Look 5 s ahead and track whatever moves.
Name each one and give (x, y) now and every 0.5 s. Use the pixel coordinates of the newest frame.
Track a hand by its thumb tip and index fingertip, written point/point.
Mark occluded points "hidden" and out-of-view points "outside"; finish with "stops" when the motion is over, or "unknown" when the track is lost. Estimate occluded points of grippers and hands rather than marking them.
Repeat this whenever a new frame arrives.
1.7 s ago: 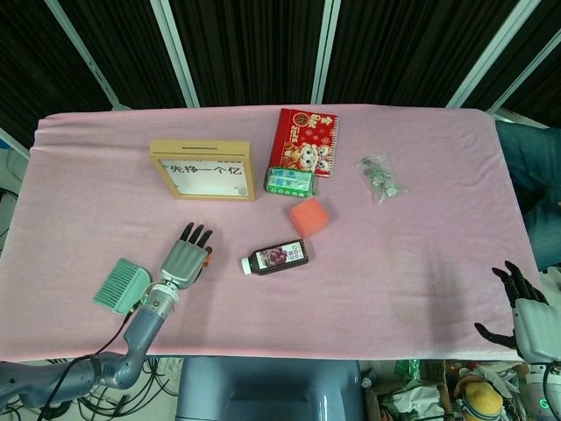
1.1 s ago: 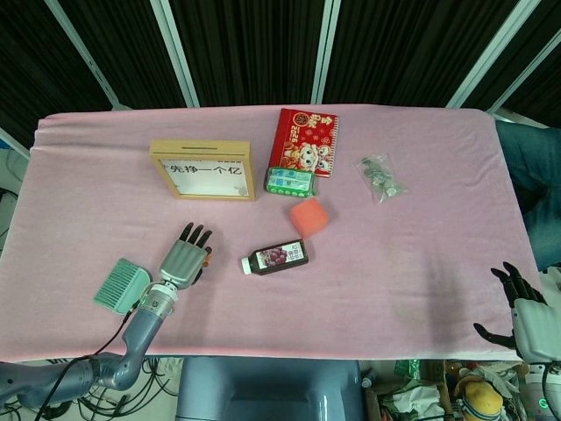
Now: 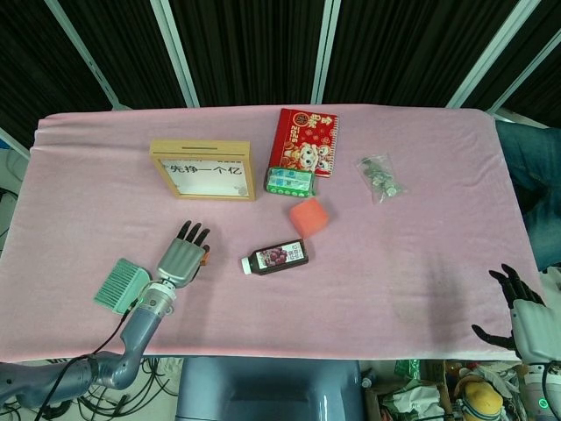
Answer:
silver coin: (202, 263) (202, 261) (203, 261) (205, 258) (204, 260) (204, 260) (204, 259) (207, 258) (206, 255) (195, 211) (193, 157)
left robot hand: (199, 264)/(204, 261) (200, 262)/(204, 252) (201, 261)/(206, 252) (202, 260)/(207, 253) (202, 261)/(206, 255) (201, 261)/(205, 256) (201, 260)/(205, 255) (204, 258)/(208, 255) (202, 254)/(208, 250) (191, 210)/(195, 205) (189, 157)/(193, 151)
right robot hand: (472, 326)/(489, 271) (470, 328)/(486, 275) (468, 329)/(483, 275) (467, 330)/(480, 276) (467, 329)/(480, 275) (467, 330)/(479, 277) (467, 329)/(480, 278) stops

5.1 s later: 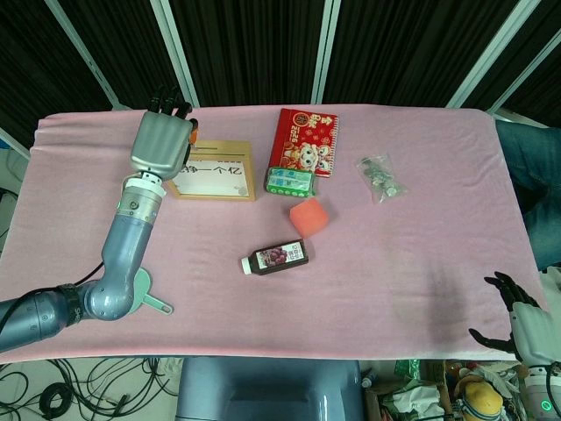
silver coin: (193, 146) (195, 134) (197, 140) (197, 145) hidden hidden hidden (205, 189) stops
left robot hand: (189, 146)/(194, 139) (191, 134)/(195, 129) (193, 139)/(197, 133) (193, 143)/(197, 138) (191, 145)/(195, 140) (192, 145)/(195, 141) (194, 147)/(198, 140) (194, 150)/(201, 130) (187, 153)/(197, 114) (136, 189)/(140, 136) (77, 236)/(72, 181)
right robot hand: (470, 330)/(485, 279) (472, 329)/(488, 278) (472, 329)/(489, 279) (472, 329)/(489, 279) (473, 329)/(489, 279) (473, 329)/(489, 278) (473, 329)/(490, 278) (473, 328)/(490, 278) (475, 327)/(491, 276) (479, 321)/(497, 266) (482, 315)/(502, 254)

